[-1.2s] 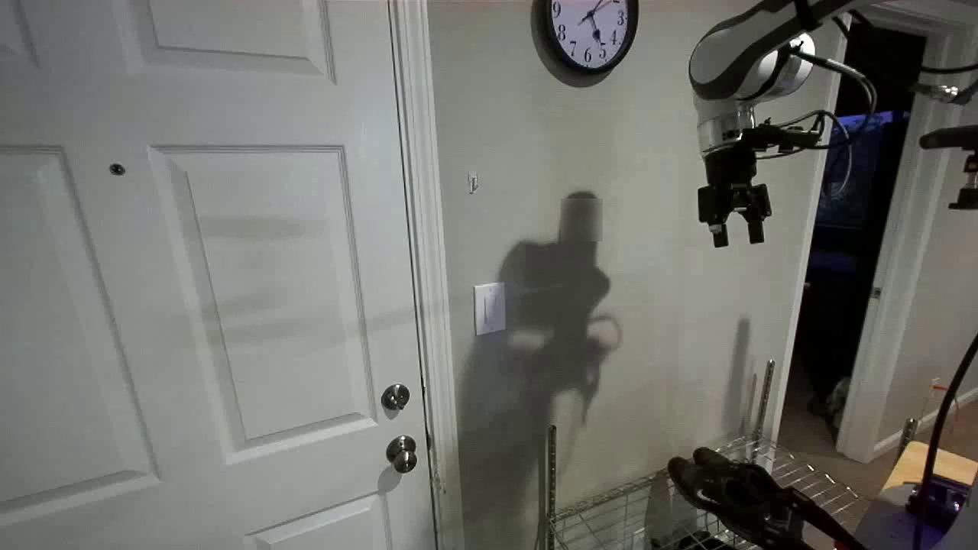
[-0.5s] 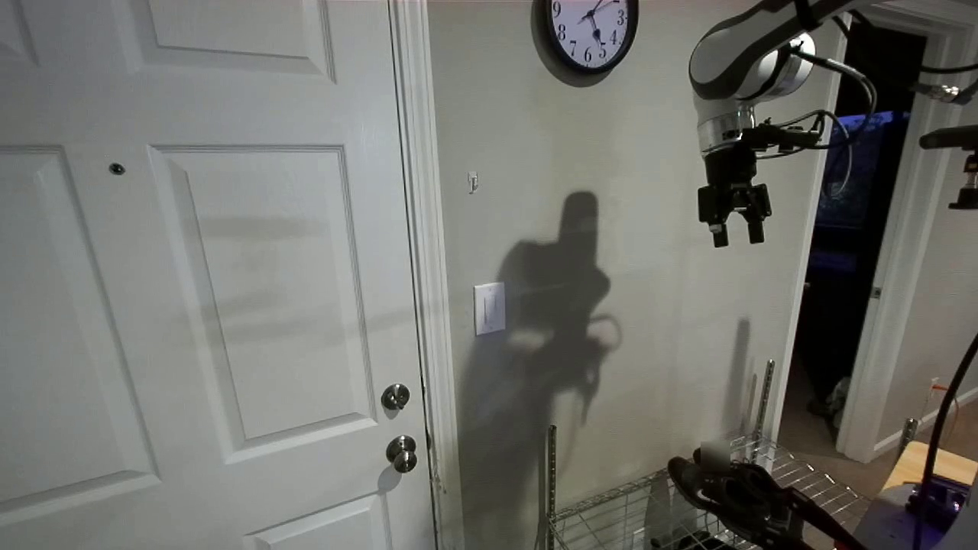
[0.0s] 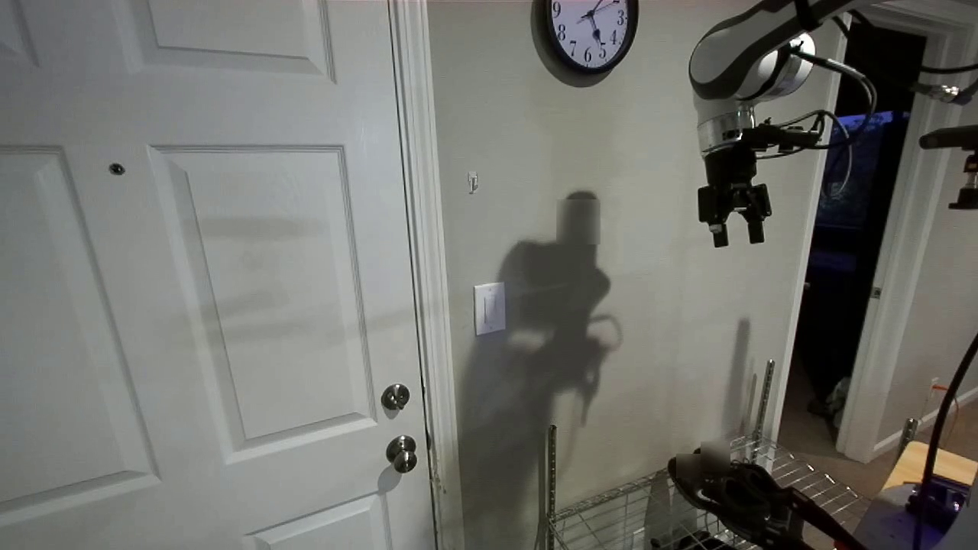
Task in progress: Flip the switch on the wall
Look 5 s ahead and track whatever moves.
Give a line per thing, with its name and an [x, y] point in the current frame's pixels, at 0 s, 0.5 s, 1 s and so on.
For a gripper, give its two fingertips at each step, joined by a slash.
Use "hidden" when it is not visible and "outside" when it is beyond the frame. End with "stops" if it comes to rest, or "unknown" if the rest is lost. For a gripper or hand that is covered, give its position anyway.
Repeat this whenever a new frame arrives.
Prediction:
gripper: [758, 244]/[724, 248] [755, 243]/[721, 247] [691, 249]/[659, 253] [606, 271]/[576, 272] [565, 292]/[535, 289] [564, 294]/[534, 291] [560, 295]/[530, 292] [531, 311]/[501, 310] [514, 329]/[491, 330] [500, 339]/[491, 340] [501, 327]/[500, 328]

